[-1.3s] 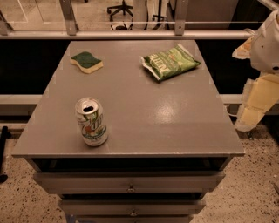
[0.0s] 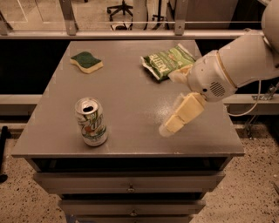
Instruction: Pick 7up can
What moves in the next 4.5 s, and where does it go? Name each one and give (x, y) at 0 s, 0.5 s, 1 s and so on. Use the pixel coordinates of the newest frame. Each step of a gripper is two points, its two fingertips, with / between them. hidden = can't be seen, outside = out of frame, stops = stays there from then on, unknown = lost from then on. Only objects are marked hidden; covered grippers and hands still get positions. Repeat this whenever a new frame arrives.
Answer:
7up can: (92, 122) (92, 122) (92, 122) (92, 122) (92, 122) (92, 122) (92, 122) (91, 119) (102, 105) (113, 92)
robot gripper: (163, 132)/(170, 76) (161, 133)/(168, 76) (146, 139)/(152, 81) (123, 147)/(127, 86) (106, 154)/(111, 91) (96, 152)/(103, 96) (82, 140)/(92, 106) (83, 135)/(91, 106) (93, 122)/(102, 94) (104, 111)/(114, 82)

